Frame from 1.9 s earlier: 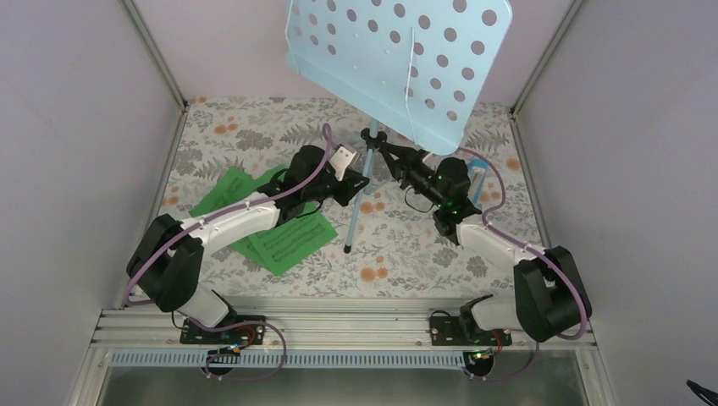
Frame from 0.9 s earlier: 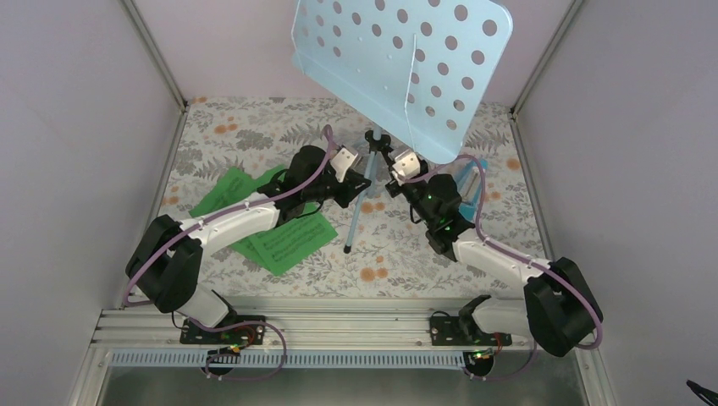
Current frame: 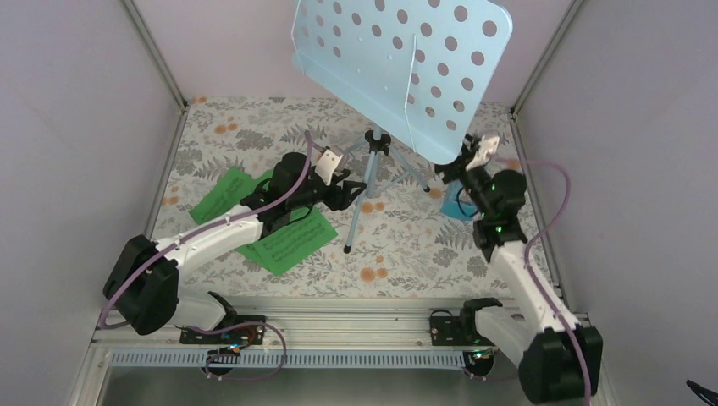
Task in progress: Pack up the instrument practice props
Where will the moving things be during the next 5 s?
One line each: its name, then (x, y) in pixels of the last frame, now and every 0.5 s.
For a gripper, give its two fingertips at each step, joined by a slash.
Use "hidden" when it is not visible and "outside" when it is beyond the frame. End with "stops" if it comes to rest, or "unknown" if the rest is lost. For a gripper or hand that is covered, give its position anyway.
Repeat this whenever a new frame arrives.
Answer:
light blue perforated music stand: (398, 89) (398, 89) (398, 89) (398, 89) (398, 89) (398, 89) (398, 92) (399, 98) (400, 104) (402, 104) (407, 105)
robot's left gripper: (350, 173)/(366, 186) (356, 178)/(369, 190) (361, 176)/(371, 184) (364, 175)/(371, 181) (368, 177)/(371, 179) (369, 176)/(371, 179) (370, 175)/(373, 178) (370, 177)/(373, 180) (353, 158)/(373, 180) (360, 157)/(380, 185) (373, 158)/(391, 183)
robot's right gripper: (432, 137)/(454, 131) (397, 121)/(408, 110) (378, 115)/(382, 102) (373, 115)/(376, 106) (370, 114)/(372, 108) (370, 114)/(373, 109) (368, 124)/(371, 118) (367, 129)/(370, 125) (366, 142)/(369, 137) stops

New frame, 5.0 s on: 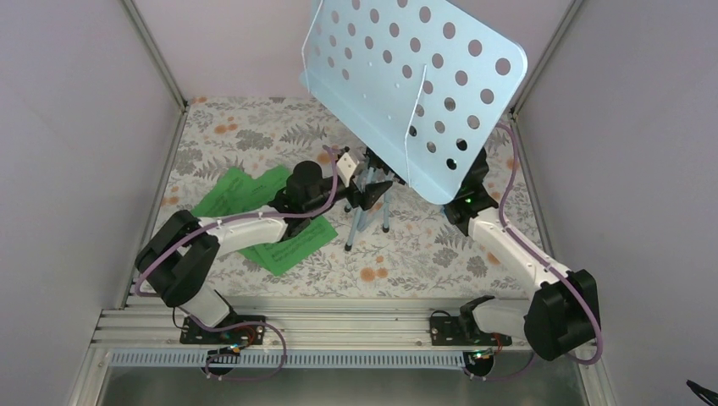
light blue perforated music stand: (407, 105) (402, 104) (411, 104) (415, 101) (418, 103) (420, 103) (422, 103) (417, 104) (395, 123) (380, 140) (379, 147)
robot's left gripper: (373, 157)/(391, 183) (379, 166)/(389, 180) (375, 159)/(392, 184) (378, 166)/(392, 184) (379, 168)/(395, 190) (378, 176)/(394, 200) (380, 182)/(389, 195) (365, 191)/(375, 202) (346, 206)/(358, 214) (335, 223)/(348, 229) (332, 221)/(345, 227)
robot's right gripper: (371, 142)/(374, 137) (373, 142)/(376, 137) (376, 140)/(379, 136) (377, 138)/(381, 135) (378, 141)/(382, 138) (380, 142)/(383, 139) (381, 143)/(384, 140) (375, 146)/(378, 144) (363, 156)/(368, 155) (384, 143)/(395, 144) (386, 150)/(401, 151)

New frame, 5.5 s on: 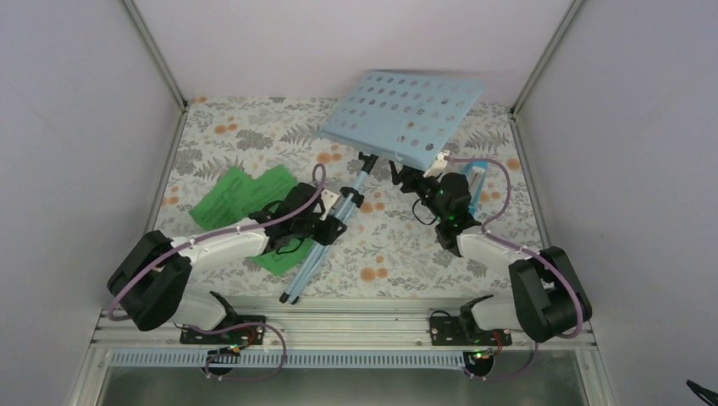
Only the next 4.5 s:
light blue perforated music stand: (383, 148) (361, 131) (372, 146) (379, 156) (379, 162) (377, 167) (375, 173) stops
robot's left gripper: (334, 219)/(345, 226) (329, 215)/(340, 220) (320, 217)/(331, 224) (323, 216)/(334, 225) (324, 209)/(335, 218) (324, 210)/(334, 220) (325, 212)/(336, 223) (339, 177)/(363, 197) (271, 134)/(304, 145) (178, 183)/(211, 171)
robot's right gripper: (390, 154)/(408, 154) (389, 151)/(408, 150) (415, 151)/(441, 146) (438, 157)/(470, 153) (446, 161)/(480, 158) (446, 162)/(481, 160) (448, 163)/(482, 162) (442, 162)/(478, 159) (465, 130)/(504, 137) (527, 194)/(551, 218)

